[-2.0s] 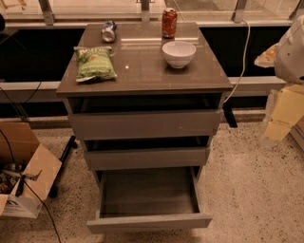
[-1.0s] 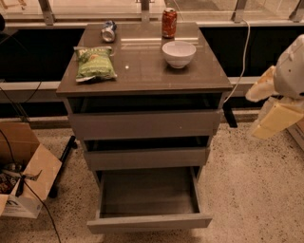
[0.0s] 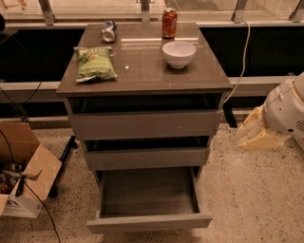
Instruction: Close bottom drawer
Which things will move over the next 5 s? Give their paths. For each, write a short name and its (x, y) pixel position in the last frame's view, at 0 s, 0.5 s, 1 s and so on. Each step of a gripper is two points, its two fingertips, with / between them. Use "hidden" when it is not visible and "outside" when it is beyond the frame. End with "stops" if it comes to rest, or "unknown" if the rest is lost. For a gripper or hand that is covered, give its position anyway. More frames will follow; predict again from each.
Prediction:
robot gripper with yellow fingers: (237, 136)/(238, 145) (227, 146)/(229, 155) (218, 157)/(219, 165) (211, 165)/(212, 173) (208, 168)/(209, 175) (198, 175)/(199, 182) (188, 183)/(189, 188) (184, 189)/(185, 194) (181, 197)/(182, 202) (180, 204)/(181, 209) (179, 209)/(181, 214)

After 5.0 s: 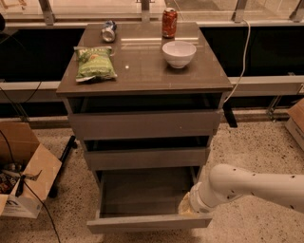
grey bottom drawer: (149, 198) (149, 198) (149, 198) (149, 198) (149, 198) (149, 198) (149, 198) (149, 197) (149, 192) (149, 188) (148, 182)
robot gripper with yellow fingers: (179, 209)/(181, 214) (181, 211)/(183, 216) (182, 213)/(184, 219) (183, 216)/(184, 221) (181, 218)/(182, 224) (180, 221)/(181, 226) (179, 223)/(180, 228) (177, 223)/(178, 228) (175, 220)/(176, 224) (174, 217)/(175, 221) (171, 215)/(172, 219)

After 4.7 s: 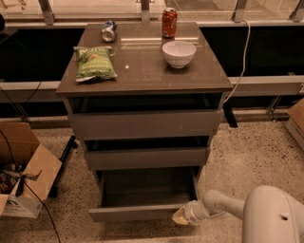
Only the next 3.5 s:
grey bottom drawer: (149, 188) (148, 180) (148, 174) (147, 169) (148, 165) stops
robot gripper with yellow fingers: (173, 216)/(174, 221) (169, 214)/(171, 218) (165, 203)/(166, 207) (162, 194)/(163, 198) (163, 188)/(164, 192) (163, 182)/(164, 187) (162, 182)/(162, 189) (162, 182)/(160, 191)

